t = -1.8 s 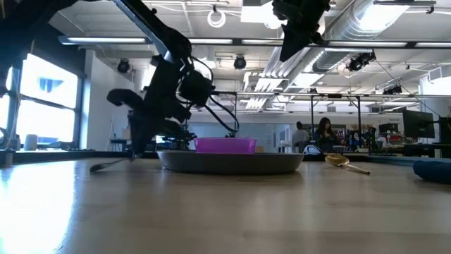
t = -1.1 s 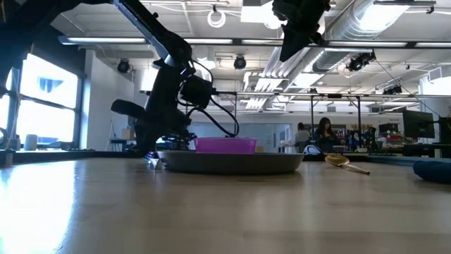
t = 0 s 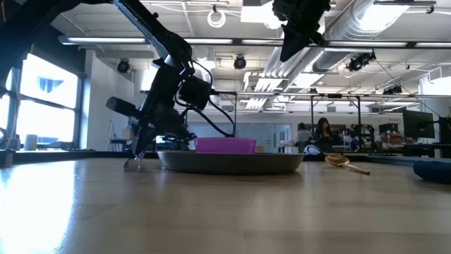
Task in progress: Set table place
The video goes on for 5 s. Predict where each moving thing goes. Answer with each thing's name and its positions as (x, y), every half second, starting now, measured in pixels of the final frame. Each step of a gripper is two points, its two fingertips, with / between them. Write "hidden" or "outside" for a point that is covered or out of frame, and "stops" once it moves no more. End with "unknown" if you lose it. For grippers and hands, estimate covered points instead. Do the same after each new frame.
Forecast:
metal fork: (135, 162) (137, 163) (138, 163) (138, 163) (138, 163) (138, 163) (138, 163) (138, 163) (137, 163) (134, 163) (125, 164)
robot's left gripper: (134, 153)/(134, 153) (139, 155)/(135, 154) (150, 131)/(144, 130) (143, 134)/(143, 134) (143, 145)/(143, 145) (126, 158)/(126, 158) (137, 157)/(137, 157) (132, 165)/(132, 165) (138, 163)/(138, 163) (129, 168)/(129, 168) (103, 172)/(103, 172)

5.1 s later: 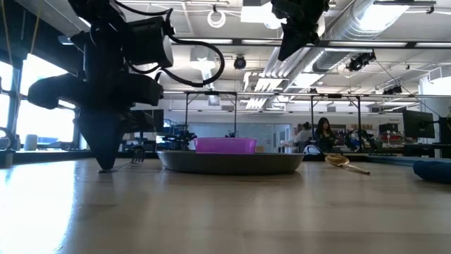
robot's left gripper: (104, 172)/(104, 172) (139, 126)/(139, 126) (130, 137)/(130, 137) (164, 93)/(164, 93) (148, 75)/(148, 75) (143, 78)/(143, 78) (143, 78)/(143, 78) (143, 78)/(143, 78) (144, 77)/(144, 77) (152, 73)/(152, 73) (153, 73)/(153, 73)
robot's right gripper: (279, 60)/(279, 60) (279, 60)/(279, 60) (286, 64)/(286, 64) (265, 111)/(265, 111) (234, 138)/(234, 138) (233, 154)/(233, 154) (226, 154)/(226, 154) (250, 118)/(250, 118) (319, 66)/(319, 66) (340, 110)/(340, 110) (335, 135)/(335, 135)

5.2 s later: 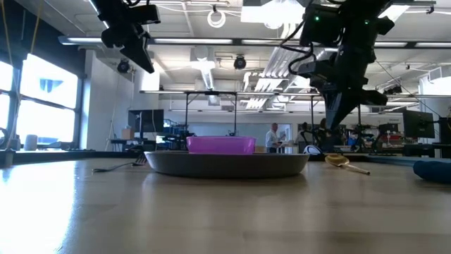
wooden spoon: (345, 164) (345, 164) (345, 164) (345, 164) (340, 165) (333, 141) (308, 83) (272, 71) (260, 111) (264, 122) (265, 119)
robot's right gripper: (328, 130)/(328, 130) (335, 129)/(339, 131) (348, 135)/(362, 135) (338, 155)/(355, 156) (340, 178)/(357, 178) (351, 169)/(351, 169) (320, 67)/(320, 67) (278, 67)/(278, 67) (277, 109)/(277, 109) (281, 114)/(281, 114) (287, 109)/(287, 109)

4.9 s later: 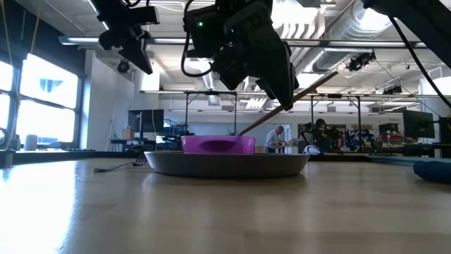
wooden spoon: (266, 117) (263, 124) (261, 124) (261, 122) (259, 108) (261, 116) (265, 123) (268, 128) stops
robot's right gripper: (288, 106)/(288, 106) (281, 116)/(281, 116) (279, 117)/(279, 117) (278, 117)/(278, 117) (277, 99)/(277, 99) (279, 105)/(279, 105) (280, 117)/(280, 117) (283, 125)/(283, 125) (280, 123)/(284, 126) (273, 89)/(278, 92) (294, 19)/(296, 20)

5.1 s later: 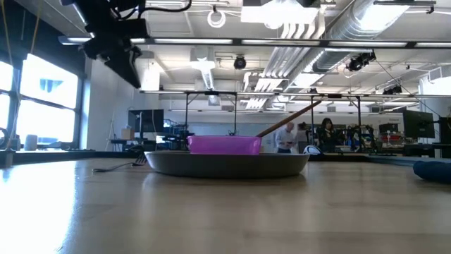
robot's left gripper: (141, 86)/(141, 86) (128, 72)/(128, 72) (125, 64)/(125, 64) (126, 79)/(126, 79) stops
robot's right gripper: (303, 10)/(303, 10) (345, 27)/(345, 27) (334, 60)/(334, 60) (348, 72)/(348, 72) (352, 80)/(352, 80) (340, 83)/(340, 83) (339, 89)/(339, 89) stops

